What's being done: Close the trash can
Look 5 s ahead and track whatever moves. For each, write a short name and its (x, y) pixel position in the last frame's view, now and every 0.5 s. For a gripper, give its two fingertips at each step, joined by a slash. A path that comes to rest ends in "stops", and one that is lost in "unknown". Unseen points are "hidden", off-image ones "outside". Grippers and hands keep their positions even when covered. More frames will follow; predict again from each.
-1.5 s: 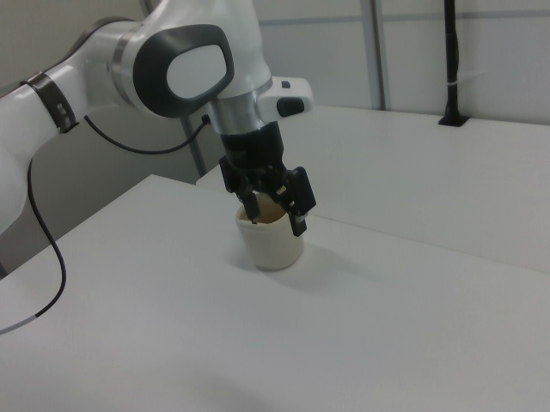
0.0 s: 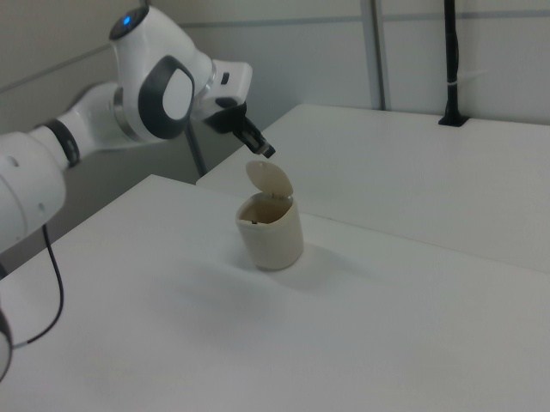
cream trash can lid: (270, 179) (270, 179) (270, 179) (270, 179) (270, 179) (269, 183) (266, 192) (266, 200) (266, 209) stops
gripper: (272, 153)/(271, 153) (275, 150)/(275, 150) (264, 128)/(264, 128) (265, 125)/(265, 125) (270, 147)/(270, 147) (267, 160)/(267, 160) (249, 183)/(249, 183) (255, 211)/(255, 211) (258, 218)/(257, 218) (257, 216)/(257, 215) (263, 180)/(256, 177)

